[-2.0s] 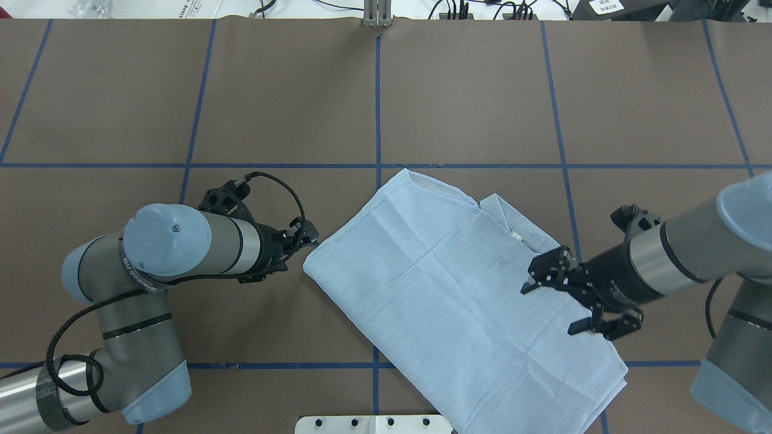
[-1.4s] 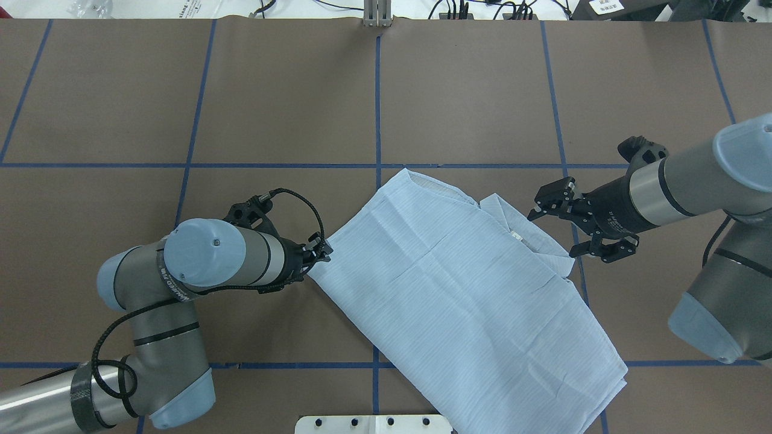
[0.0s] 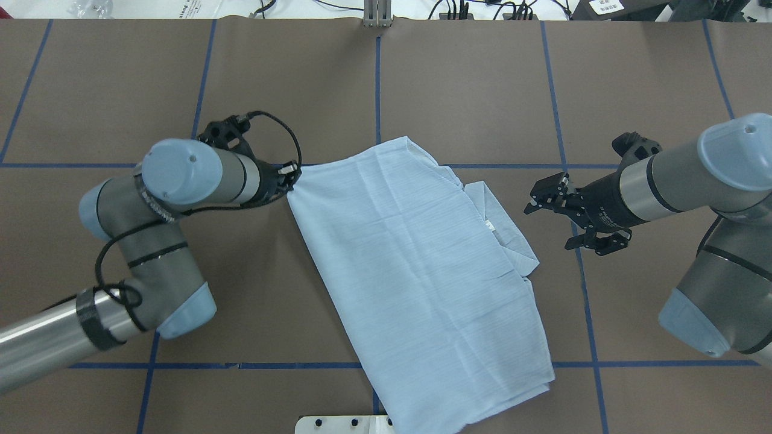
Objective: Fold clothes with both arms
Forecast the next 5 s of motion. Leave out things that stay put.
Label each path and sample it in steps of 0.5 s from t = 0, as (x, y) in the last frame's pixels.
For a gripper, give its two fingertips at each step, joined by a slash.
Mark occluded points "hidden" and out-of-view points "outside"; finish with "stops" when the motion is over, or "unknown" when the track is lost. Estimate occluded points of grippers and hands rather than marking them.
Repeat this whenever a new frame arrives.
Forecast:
light blue shirt: (423, 283) (377, 235) stops
robot's left gripper: (290, 191)/(290, 191) (284, 106)/(286, 105) (252, 114)/(280, 99) (209, 134)/(245, 113) (204, 140)/(239, 119) stops
robot's right gripper: (528, 211)/(565, 243) (518, 215)/(555, 247) (466, 244)/(503, 277) (423, 293)/(456, 330) (417, 302)/(443, 340) (419, 310)/(445, 348) (420, 316)/(446, 352) (424, 322)/(441, 347) (430, 336)/(430, 337) (431, 334)/(441, 348) (426, 327)/(449, 360)

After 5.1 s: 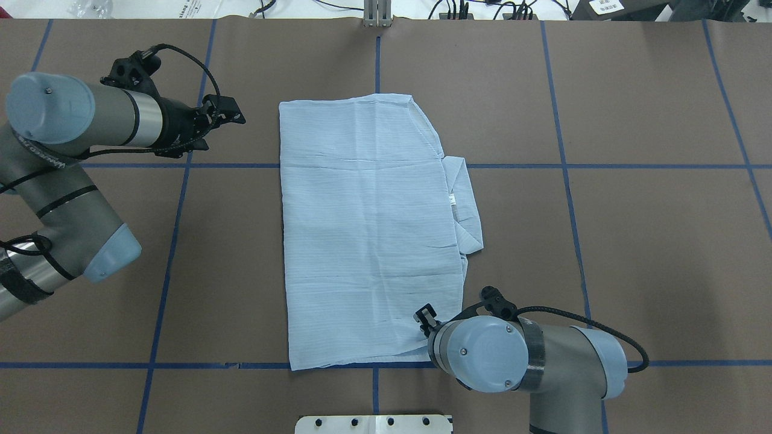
robot's left gripper: (208, 144)/(242, 120) (209, 145)/(243, 122) (209, 145)/(243, 122) (209, 145)/(243, 122) (242, 188)/(273, 159) (266, 299)/(295, 266) (278, 362)/(306, 331) (289, 369)/(311, 346) (298, 360)/(303, 354) (304, 359)/(304, 359) (307, 356)/(308, 356)
robot's right gripper: (426, 328)/(449, 360) (428, 330)/(448, 357) (432, 337)/(443, 354) (436, 343)/(436, 344) (435, 336)/(435, 337) (437, 337)/(438, 338) (437, 338)/(437, 339) (437, 338)/(437, 339) (436, 338)/(437, 339) (435, 337)/(436, 338) (449, 332)/(450, 333)

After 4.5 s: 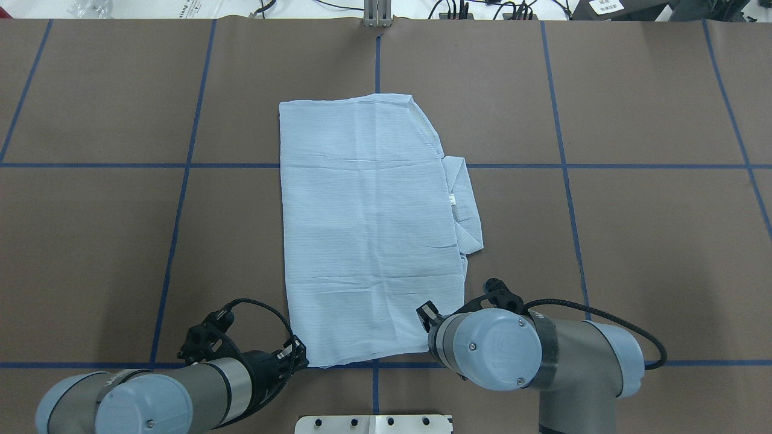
light blue shirt: (373, 230) (372, 219) (370, 209) (369, 198) (364, 190) (362, 182) stops
robot's left gripper: (304, 359)/(304, 359) (307, 355)/(307, 354) (289, 260)/(289, 259) (276, 184)/(276, 184) (271, 136)/(272, 136) (265, 121)/(266, 120) (248, 119)/(265, 107) (232, 124)/(263, 102) (155, 130)/(192, 123) (10, 116)/(51, 130) outside
robot's right gripper: (435, 337)/(436, 338) (450, 331)/(450, 332) (445, 260)/(446, 260) (428, 180)/(428, 181) (409, 139)/(409, 140) (397, 119)/(398, 119) (391, 90)/(401, 101) (406, 58)/(440, 84) (511, 63)/(553, 77) (680, 73)/(729, 76) outside

